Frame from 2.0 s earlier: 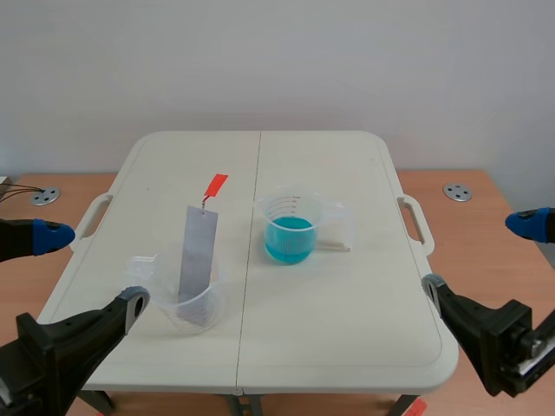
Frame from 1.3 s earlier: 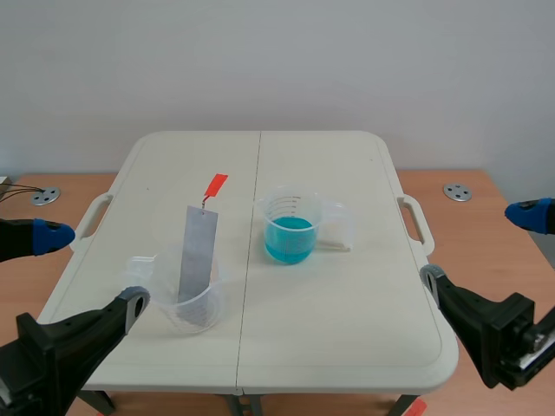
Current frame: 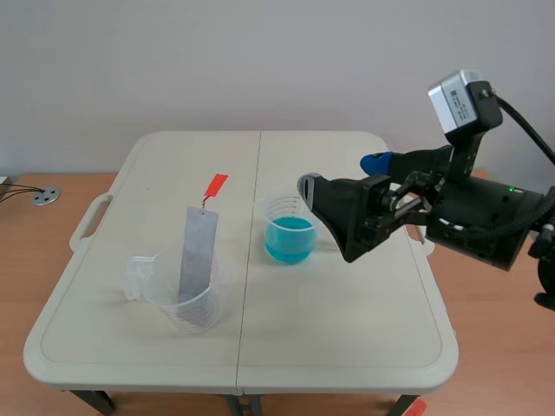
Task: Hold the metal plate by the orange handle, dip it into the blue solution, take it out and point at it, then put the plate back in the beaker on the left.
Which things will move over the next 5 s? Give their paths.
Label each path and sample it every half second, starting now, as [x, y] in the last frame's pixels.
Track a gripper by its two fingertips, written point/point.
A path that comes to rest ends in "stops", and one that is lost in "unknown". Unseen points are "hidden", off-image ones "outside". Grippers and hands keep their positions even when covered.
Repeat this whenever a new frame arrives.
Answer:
metal plate with orange handle: [199, 257] [199, 257] [199, 257] [199, 257] [199, 257] [199, 257] [196, 257] [193, 256] [188, 245] [183, 246] [177, 240]
robot's right gripper: [316, 184]/[372, 168] [254, 148]/[304, 157] [221, 151]/[269, 169] [194, 150]/[244, 173] [157, 161]/[210, 186] [166, 165]/[210, 188] [179, 178]/[202, 192] [196, 179]/[199, 181] [185, 173]/[185, 173] [173, 183]/[173, 183] [151, 173]/[152, 173]

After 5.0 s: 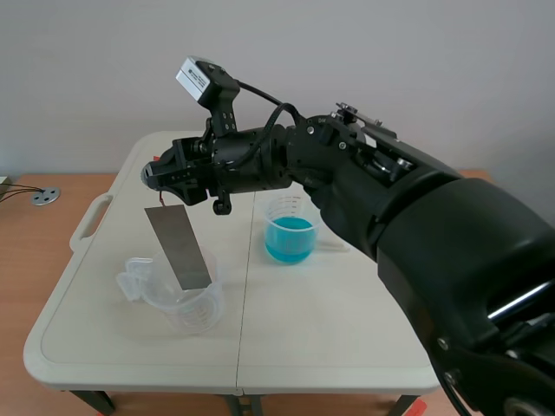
metal plate with orange handle: [177, 240] [172, 237] [158, 210] [146, 185] [148, 163] [217, 141] [267, 108] [278, 96] [281, 103] stops
robot's left gripper: outside outside outside outside outside outside outside outside [18, 369]/[18, 369] [103, 224]/[103, 224] [179, 195]/[179, 195]
robot's right gripper: [151, 173]/[152, 173] [140, 180]/[141, 180] [118, 142]/[119, 141] [103, 111]/[103, 110] [102, 72]/[103, 72] [188, 59]/[188, 59] [253, 4]/[253, 4] [268, 1]/[269, 1] [276, 15]/[277, 15] stops

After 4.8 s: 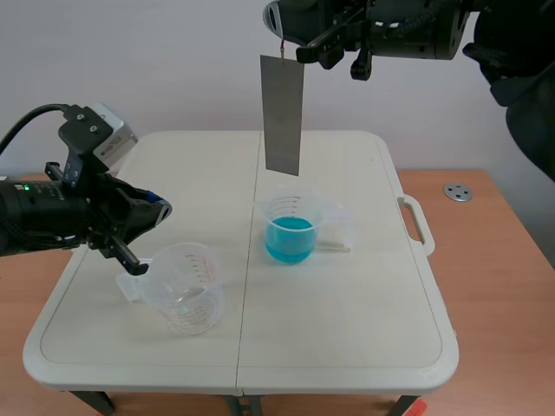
metal plate with orange handle: [282, 104] [281, 103] [281, 102] [282, 102] [281, 102] [285, 115] [289, 130] [294, 146] [303, 163] [303, 192] [302, 194]
robot's left gripper: [160, 210]/[160, 210] [222, 188]/[222, 188] [266, 169]/[266, 169] [249, 159]/[249, 159] [250, 158]/[250, 158] [109, 167]/[109, 167] outside outside outside outside outside
robot's right gripper: [276, 13]/[276, 13] [275, 12]/[275, 12] [274, 11]/[274, 11] [274, 11]/[274, 11] [274, 11]/[274, 11] [273, 11]/[274, 11] [283, 37]/[283, 37] [292, 72]/[292, 72] [298, 97]/[298, 97] [302, 129]/[302, 129] [303, 145]/[303, 145]

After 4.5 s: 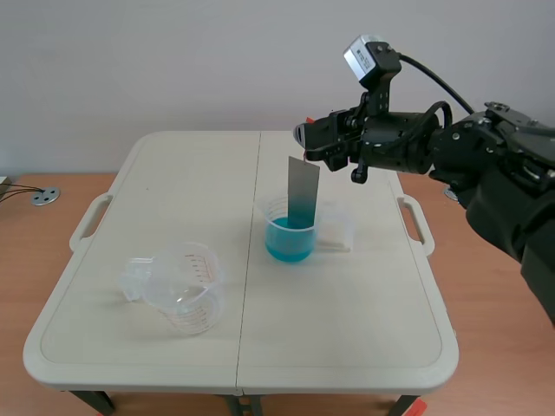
metal plate with orange handle: [303, 192] [302, 194] [301, 196] [300, 198] [300, 198] [300, 198] [300, 198] [306, 182] [305, 153] [297, 126] [293, 108]
robot's right gripper: [302, 129]/[302, 129] [303, 145]/[303, 145] [303, 144]/[303, 144] [303, 144]/[303, 144] [303, 145]/[304, 145] [303, 146]/[304, 146] [303, 143]/[303, 143] [309, 129]/[310, 129] [308, 85]/[308, 85] [299, 52]/[299, 52] [302, 8]/[302, 8]

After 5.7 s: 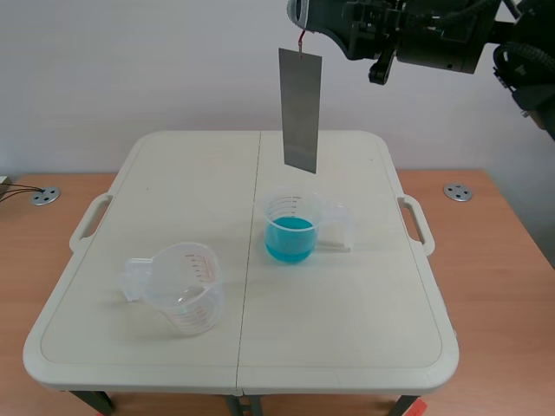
metal plate with orange handle: [301, 101] [300, 101] [299, 101] [297, 102] [298, 101] [298, 101] [298, 101] [298, 101] [279, 98] [246, 109] [208, 131]
robot's left gripper: outside [122, 163]/[122, 163] [199, 173]/[199, 173] [236, 168]/[236, 168] [259, 167]/[259, 167] [240, 169]/[240, 169] [89, 173]/[89, 173] outside outside outside outside
robot's right gripper: [300, 7]/[300, 7] [300, 8]/[300, 8] [300, 8]/[300, 8] [300, 8]/[300, 8] [300, 8]/[300, 8] [300, 8]/[300, 8] [300, 8]/[300, 8] [300, 6]/[300, 7] [288, 1]/[288, 1] [228, 5]/[228, 5] [167, 21]/[168, 21]

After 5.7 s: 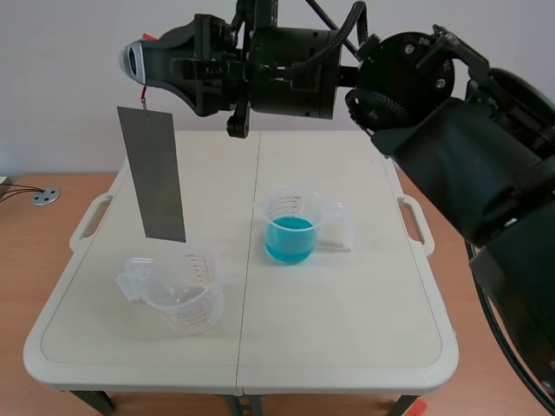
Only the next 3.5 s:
metal plate with orange handle: [154, 161] [146, 175] [137, 187] [137, 199] [144, 217] [153, 217] [167, 237] [181, 259]
robot's right gripper: [136, 60]/[137, 60] [113, 82]/[113, 82] [94, 97]/[94, 97] [98, 112]/[98, 112] [110, 134]/[110, 134] [125, 146]/[125, 146] [137, 171]/[137, 171] [166, 202]/[167, 202]

